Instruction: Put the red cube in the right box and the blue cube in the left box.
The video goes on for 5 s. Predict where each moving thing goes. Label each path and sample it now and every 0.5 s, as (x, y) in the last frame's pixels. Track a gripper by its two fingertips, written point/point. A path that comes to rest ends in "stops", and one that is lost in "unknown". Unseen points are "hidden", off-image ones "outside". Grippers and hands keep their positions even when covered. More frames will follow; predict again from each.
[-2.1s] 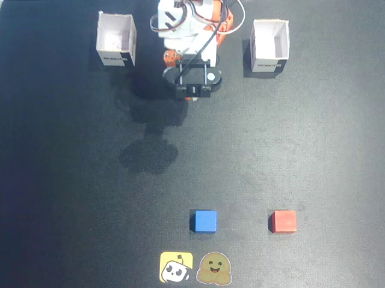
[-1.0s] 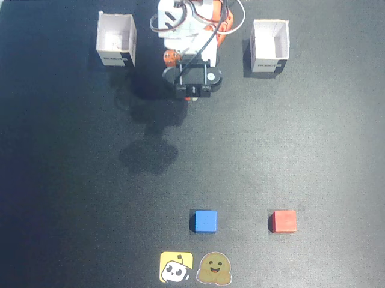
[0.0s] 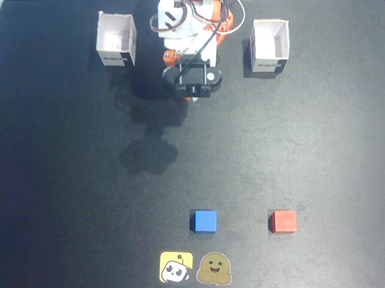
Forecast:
gripper: (191, 99)/(191, 99) (206, 105)/(206, 105) (218, 124)/(218, 124) (246, 156)/(240, 157) (262, 181)/(247, 182) (278, 197)/(256, 199) (288, 208)/(259, 210) (302, 211)/(271, 213) (305, 216)/(274, 218) (307, 222)/(276, 226) (297, 223)/(268, 226)

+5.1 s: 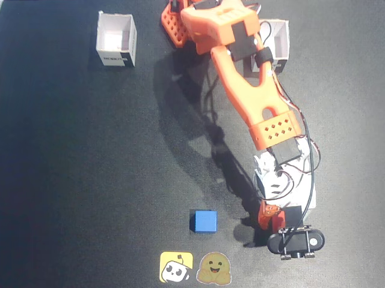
red cube: (284, 221) (285, 221) (278, 214) (241, 190) (197, 148) (161, 100) (115, 77) (104, 49) (104, 38) (111, 38) (117, 37)
gripper: (297, 225)/(269, 227) (298, 226)/(280, 228) (291, 219)/(272, 220) (258, 199)/(240, 200) (196, 173)/(177, 172) (172, 124)/(153, 119) (123, 87)/(108, 77) (106, 58)/(95, 45) (107, 39)/(99, 24) (107, 35)/(100, 18) (107, 36)/(105, 31)

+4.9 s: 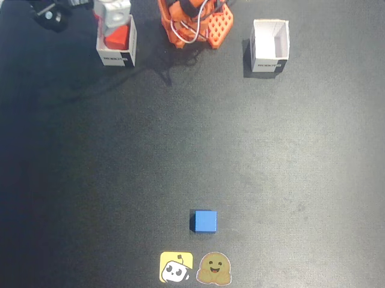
gripper: (107, 34)/(102, 24) (117, 67)/(116, 67) (165, 93)/(165, 93) (196, 103)/(196, 103) (205, 132)/(205, 132) (206, 161)/(205, 161) (206, 193)/(203, 193) (212, 207)/(204, 207) (218, 211)/(194, 211) (218, 220)/(189, 219) (221, 227)/(192, 226)

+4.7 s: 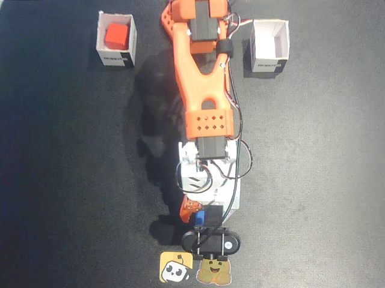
blue cube: (206, 221) (206, 221) (211, 222) (211, 211) (221, 183) (257, 135) (280, 95) (283, 68) (279, 51) (275, 39) (270, 44)
gripper: (218, 222)/(190, 221) (222, 231)/(193, 230) (222, 231)/(204, 231) (222, 218)/(204, 218) (231, 187)/(213, 187) (256, 143)/(238, 146) (291, 101)/(275, 108) (293, 69)/(279, 79) (288, 45)/(275, 56) (284, 37)/(272, 49) (290, 34)/(275, 50)

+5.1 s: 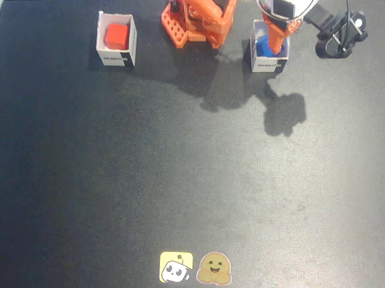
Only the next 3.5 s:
gripper: (291, 34)/(275, 51) (288, 41)/(287, 42) (265, 72)/(265, 72) (216, 87)/(216, 87) (198, 89)/(198, 89) (190, 100)/(190, 100) stops

